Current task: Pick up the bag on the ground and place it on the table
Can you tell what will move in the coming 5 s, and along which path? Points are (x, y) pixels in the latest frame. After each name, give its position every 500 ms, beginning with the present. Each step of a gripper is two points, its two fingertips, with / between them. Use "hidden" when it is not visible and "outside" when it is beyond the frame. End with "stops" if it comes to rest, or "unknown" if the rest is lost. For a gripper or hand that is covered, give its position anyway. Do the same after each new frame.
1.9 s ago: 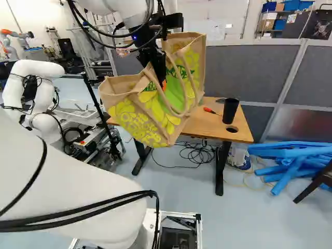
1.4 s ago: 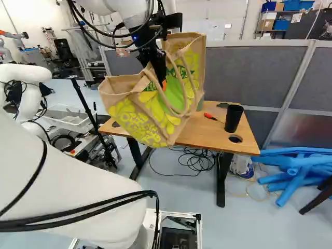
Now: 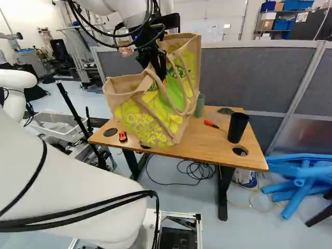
burlap tote bag with yellow lemon print: (156, 94) (160, 96) (163, 99) (165, 99) (166, 98) (168, 100) (174, 106) (182, 111) (186, 113) stops
black gripper with orange fingertips: (163, 86)/(165, 87) (162, 87)/(165, 88) (162, 89)/(164, 88) (163, 91)/(165, 90) (164, 93)/(166, 92) (166, 95)/(167, 94) (171, 100)/(172, 99) (179, 105)/(180, 104) (183, 108)/(185, 107) (184, 108)/(185, 107) (181, 107)/(188, 103)

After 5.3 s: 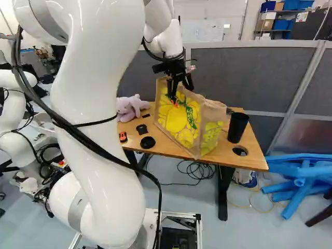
burlap tote bag with yellow lemon print: (188, 119) (188, 119) (188, 119) (188, 119) (188, 119) (188, 118) (188, 111) (189, 104) (189, 97) (190, 92) (190, 90)
black gripper with orange fingertips: (177, 108)/(191, 99) (172, 104)/(195, 95) (172, 98)/(195, 88) (172, 92)/(195, 81) (171, 88)/(195, 77) (170, 85)/(195, 74) stops

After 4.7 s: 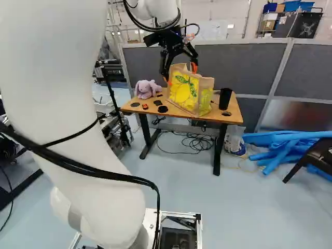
black gripper with orange fingertips: (170, 85)/(195, 74) (170, 85)/(195, 74) (169, 87)/(193, 76) (167, 91)/(191, 79) (164, 96)/(188, 84) (159, 102)/(183, 90) (153, 107)/(178, 96) (145, 115)/(173, 104) (139, 122)/(168, 112) (132, 129)/(163, 119) (130, 131)/(162, 121)

